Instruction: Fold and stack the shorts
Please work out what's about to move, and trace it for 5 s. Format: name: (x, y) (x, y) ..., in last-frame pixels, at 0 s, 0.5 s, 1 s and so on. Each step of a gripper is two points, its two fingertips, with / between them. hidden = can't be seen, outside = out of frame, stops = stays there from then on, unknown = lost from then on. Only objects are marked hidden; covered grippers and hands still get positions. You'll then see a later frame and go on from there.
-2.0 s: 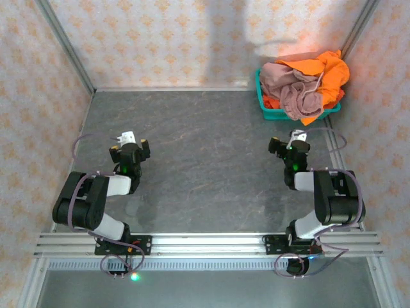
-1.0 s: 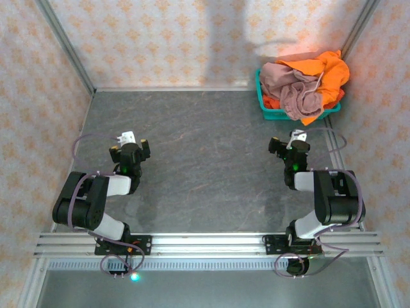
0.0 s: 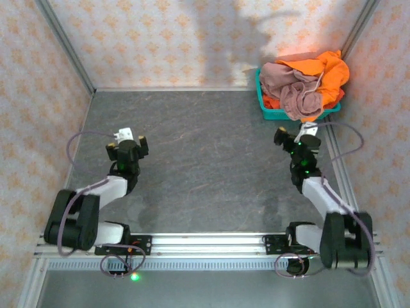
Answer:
pink shorts: (292, 89) (292, 89) (292, 89) (292, 89) (289, 89) (287, 79) (272, 59) (213, 90) (205, 160) stops
robot's left gripper: (115, 143)/(138, 138) (108, 120)/(134, 114) (123, 129)/(146, 125) (128, 132)/(150, 128) (129, 133)/(151, 129) (133, 132)/(154, 127) (134, 128)/(154, 122) (131, 121)/(152, 114) (145, 127)/(165, 121) (157, 135)/(178, 128) (157, 135)/(178, 129)
robot's right gripper: (283, 130)/(305, 135) (295, 71)/(320, 80) (296, 88)/(316, 97) (292, 95)/(308, 99) (289, 103)/(293, 104) (291, 73)/(292, 73) (258, 20)/(260, 20) (210, 53)/(211, 53) (235, 148)/(252, 140) (240, 147)/(262, 150) (244, 143)/(256, 152)

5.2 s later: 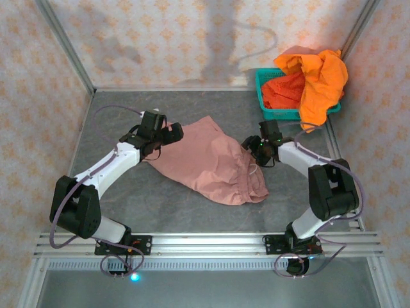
pink shorts: (205, 161) (204, 160) (202, 159) (201, 158) (202, 158) (199, 109) (179, 67) (195, 128) (192, 142) (195, 145) (208, 159)
robot's left gripper: (156, 137)/(177, 130) (156, 139)/(177, 132) (138, 122)/(155, 112) (145, 127)/(158, 122) (157, 125)/(157, 125) (140, 67)/(140, 67) (104, 56)/(104, 56) (109, 165)/(123, 152) (125, 133)/(142, 119) (146, 112)/(160, 99) (167, 97)/(182, 85)
robot's right gripper: (245, 147)/(254, 157) (247, 149)/(249, 153) (248, 147)/(248, 147) (248, 147)/(248, 147) (246, 142)/(246, 143) (235, 82)/(235, 82) (243, 66)/(243, 66) (233, 157)/(241, 155) (218, 139)/(233, 141) (214, 160)/(228, 169) (235, 181)/(251, 189)

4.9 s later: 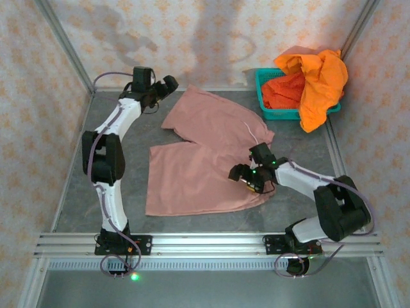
pink shorts: (207, 158) (212, 164) (211, 164) (187, 159) (185, 158) (185, 158) (185, 158) (185, 158) (185, 155) (186, 146) (186, 139)
robot's left gripper: (159, 97)/(174, 84) (184, 111)/(200, 100) (173, 130)/(186, 118) (144, 131)/(157, 117) (128, 156)/(147, 140) (125, 208)/(141, 194) (130, 224)/(143, 215) (140, 221)/(142, 220) (142, 211)/(142, 211) (143, 208)/(143, 208) (124, 167)/(124, 167)
robot's right gripper: (231, 178)/(247, 186) (244, 144)/(260, 156) (242, 133)/(255, 146) (236, 126)/(248, 139) (242, 156)/(254, 165) (247, 171)/(257, 179) (248, 172)/(257, 180) (248, 172)/(257, 180) (249, 172)/(256, 179) (248, 177)/(249, 178) (252, 156)/(252, 156)

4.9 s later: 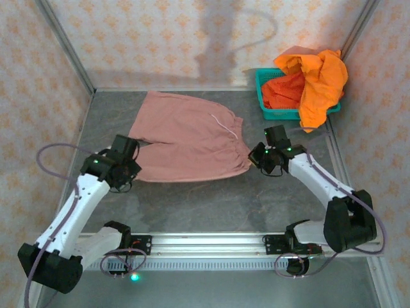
pink shorts: (186, 140) (183, 134) (186, 130) (190, 128) (192, 127) (194, 127) (194, 126) (191, 132) (192, 133) (193, 135) (196, 140)
robot's left gripper: (129, 174)/(129, 174) (115, 141)/(115, 141) (133, 104)/(133, 104) (142, 94)/(142, 94) (135, 88)/(147, 72) (143, 102)/(158, 84) (158, 137)/(171, 122) (147, 150)/(159, 134) (151, 111)/(164, 96) (171, 113)/(185, 100) (166, 116)/(180, 104)
robot's right gripper: (251, 160)/(251, 160) (254, 150)/(255, 150) (254, 139)/(254, 139) (256, 125)/(256, 126) (257, 94)/(256, 112) (234, 92)/(240, 112) (224, 95)/(234, 110) (228, 102)/(237, 117) (224, 106)/(236, 122) (228, 137)/(239, 152) (230, 149)/(241, 163)

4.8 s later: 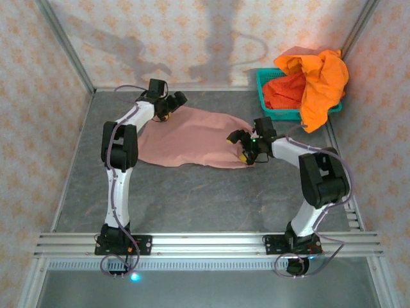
pink shorts: (195, 137) (197, 144) (197, 144) (197, 144) (197, 144) (197, 143) (210, 145) (227, 148) (234, 148) (240, 149) (247, 152)
robot's left gripper: (169, 113)/(183, 101) (160, 119)/(175, 108) (157, 119)/(175, 111) (165, 135)/(184, 128) (167, 137)/(186, 131) (167, 137)/(186, 132) (165, 139)/(184, 134) (164, 138)/(184, 133) (185, 132)/(192, 130) (202, 143)/(202, 143) (204, 157)/(204, 157)
robot's right gripper: (228, 142)/(239, 157) (231, 152)/(245, 166) (257, 141)/(274, 149) (253, 154)/(264, 161) (251, 157)/(258, 161) (253, 156)/(254, 156) (272, 146)/(273, 146) (284, 140)/(285, 140) (293, 129)/(294, 129) (295, 127)/(296, 127) (298, 125)/(299, 125)

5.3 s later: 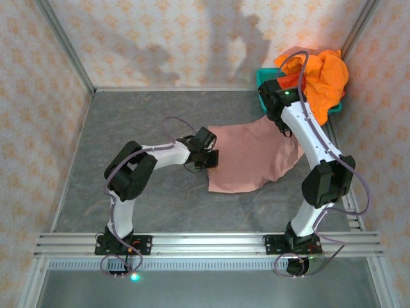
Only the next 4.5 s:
pink shorts: (251, 155) (251, 156) (248, 154) (245, 155) (244, 156) (243, 157) stops
robot's left gripper: (215, 163)/(215, 163) (223, 164)/(223, 164) (224, 163)/(224, 163) (224, 163)/(225, 163) (204, 160)/(215, 157) (216, 130)/(228, 126) (217, 146)/(226, 144) (221, 145)/(225, 144) (222, 145)/(222, 145) (208, 143)/(208, 143)
robot's right gripper: (301, 122)/(302, 122) (281, 119)/(282, 119) (255, 129)/(256, 128) (242, 139)/(243, 139) (220, 135)/(235, 139) (239, 135)/(254, 147) (246, 142)/(260, 156) (245, 150)/(259, 165) (245, 153)/(259, 167) (247, 158)/(261, 173)

